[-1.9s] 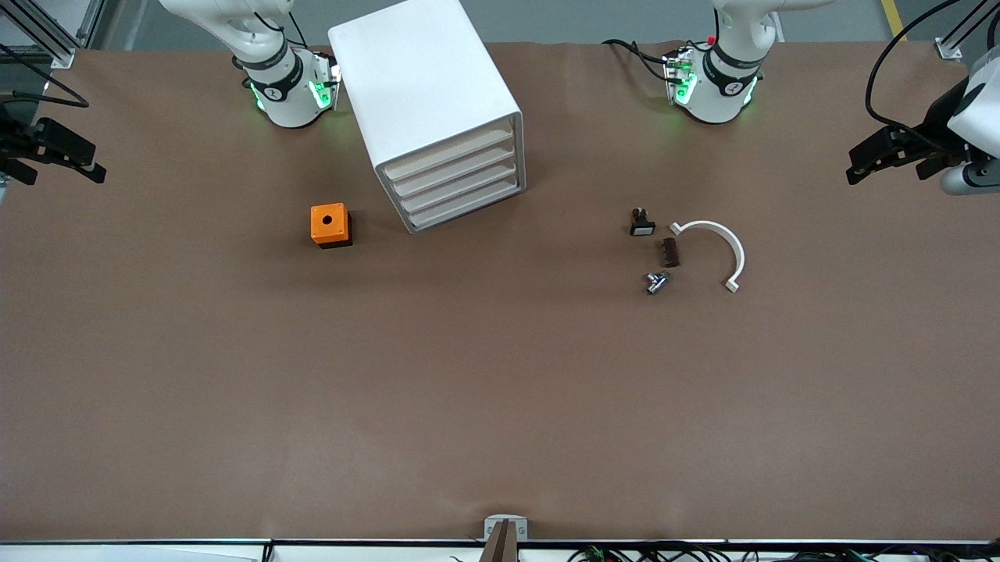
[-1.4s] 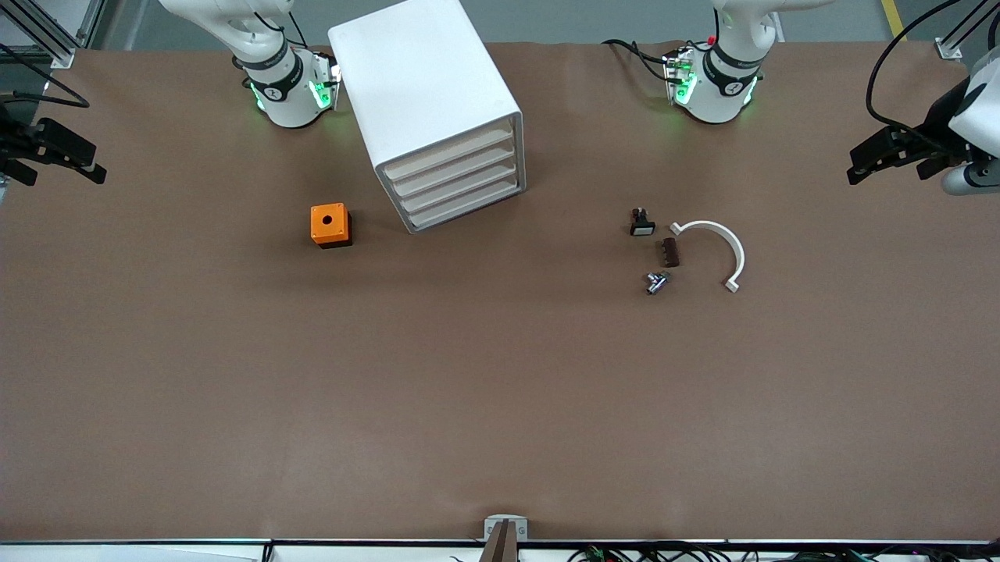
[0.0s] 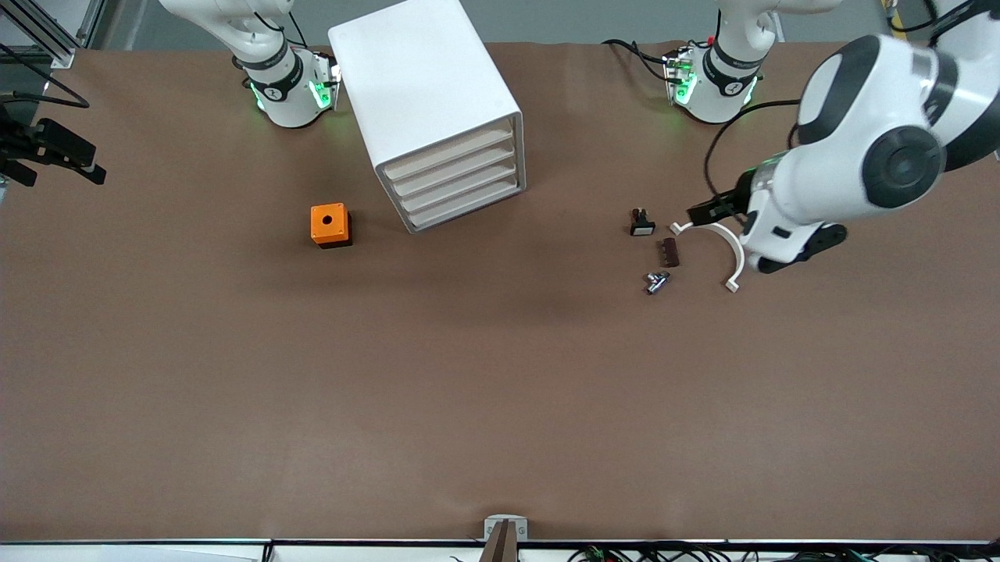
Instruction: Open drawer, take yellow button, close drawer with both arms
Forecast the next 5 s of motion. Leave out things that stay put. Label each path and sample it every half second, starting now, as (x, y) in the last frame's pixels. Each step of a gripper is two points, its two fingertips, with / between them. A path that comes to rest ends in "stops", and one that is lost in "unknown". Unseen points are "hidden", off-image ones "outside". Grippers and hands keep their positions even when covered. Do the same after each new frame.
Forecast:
robot's left gripper: (693, 212)/(742, 190) (603, 223)/(638, 186) (561, 220)/(576, 176) (521, 194)/(528, 154) (514, 173)/(516, 150) (505, 159)/(506, 138) (494, 145)/(496, 125) (489, 141)/(490, 122) (478, 131)/(478, 119) (476, 128)/(476, 122) (480, 139)/(480, 134)
robot's right gripper: (37, 180)/(101, 178) (36, 180)/(101, 179) (35, 180)/(99, 178) (25, 178)/(91, 177) (25, 178)/(91, 177) (28, 179)/(94, 177) (28, 179)/(94, 177) (27, 178)/(93, 177) (26, 180)/(93, 178) (25, 180)/(91, 178) (50, 212)/(112, 210)

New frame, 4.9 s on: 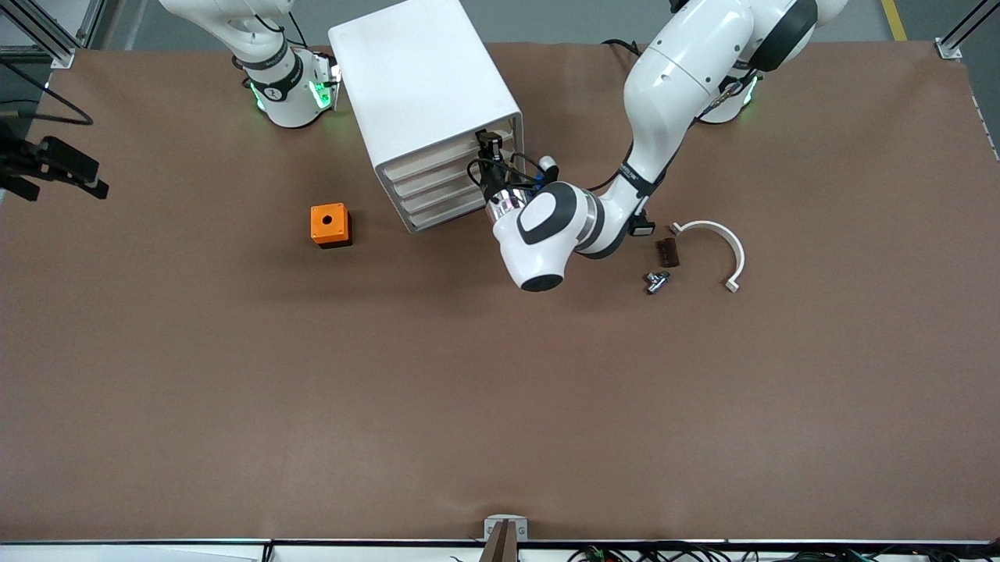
white top drawer: (425, 94) (436, 117) (448, 145) (461, 170) (462, 173) stops
yellow push button: hidden hidden (459, 156) (472, 180) (473, 183) stops
robot's left gripper: (478, 135)/(478, 130) (486, 150)/(486, 146) (498, 177)/(498, 172) (509, 201)/(510, 195) (517, 212)/(517, 205) (519, 226)/(519, 206) (517, 242)/(522, 206) (519, 263)/(540, 219) (547, 272)/(580, 235) (577, 285)/(615, 253) (561, 296)/(602, 270)
robot's right gripper: (40, 197)/(105, 195) (65, 234)/(124, 233) (75, 258)/(133, 259) (118, 248)/(174, 261) (207, 234)/(259, 257) (324, 209)/(369, 238) (387, 197)/(425, 229) (430, 185)/(463, 219) (450, 173)/(479, 207) (459, 171)/(487, 206) (474, 174)/(495, 199)

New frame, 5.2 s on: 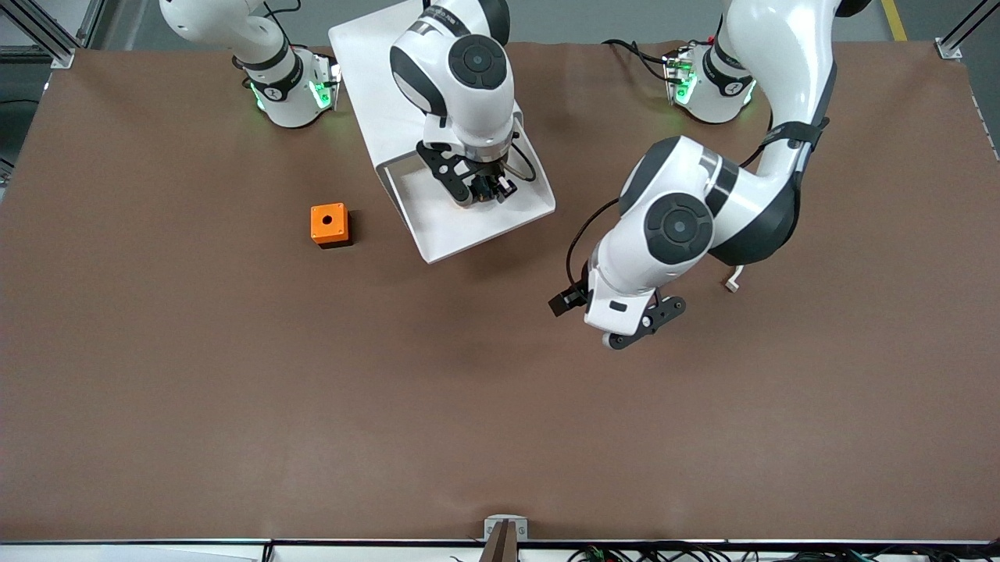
white top drawer: (464, 178) (464, 178) (464, 178) (464, 178) (463, 175) (454, 156) (444, 136) (436, 118) (428, 100) stops
yellow push button: (480, 187) (470, 190) (358, 240) (246, 290) (151, 334) (159, 345) (166, 356) (170, 362) stops
robot's left gripper: (562, 305)/(605, 281) (535, 287)/(579, 267) (530, 284)/(574, 264) (512, 274)/(554, 251) (499, 264)/(541, 244) (480, 246)/(523, 228) (449, 211)/(492, 196) (434, 190)/(477, 176) (425, 175)/(467, 162) stops
robot's right gripper: (481, 179)/(494, 195) (468, 186)/(483, 201) (358, 223)/(377, 237) (224, 276)/(245, 284) (149, 316)/(169, 318) (149, 343)/(168, 344) (161, 346)/(179, 347) (169, 350)/(186, 349) (152, 353)/(191, 352) (139, 345)/(181, 345) (135, 311)/(183, 312)

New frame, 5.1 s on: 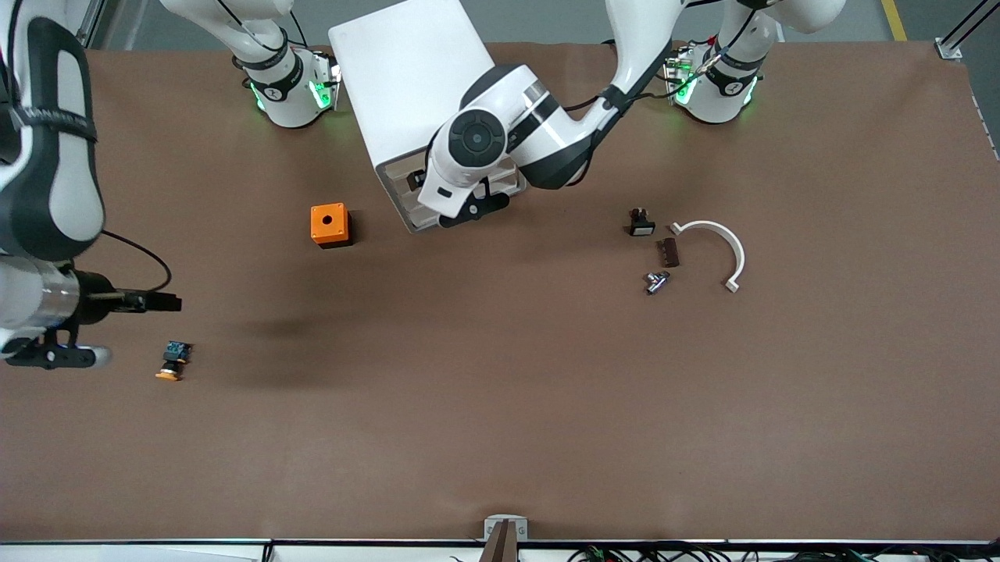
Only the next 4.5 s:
robot's left gripper: (423, 182)/(465, 167) (454, 227)/(496, 205) (496, 268)/(534, 239) (563, 291)/(602, 262) (694, 225)/(749, 217) (764, 204)/(819, 202) (785, 202)/(841, 201) (812, 202)/(871, 201) (847, 199)/(911, 197) (849, 215)/(913, 212)
robot's right gripper: (127, 304)/(176, 305) (85, 267)/(141, 269) (89, 263)/(145, 265) (50, 242)/(112, 244) (39, 208)/(102, 211) (36, 201)/(99, 201) (47, 190)/(109, 189) (51, 184)/(112, 182) (33, 186)/(98, 187) (21, 184)/(86, 185)

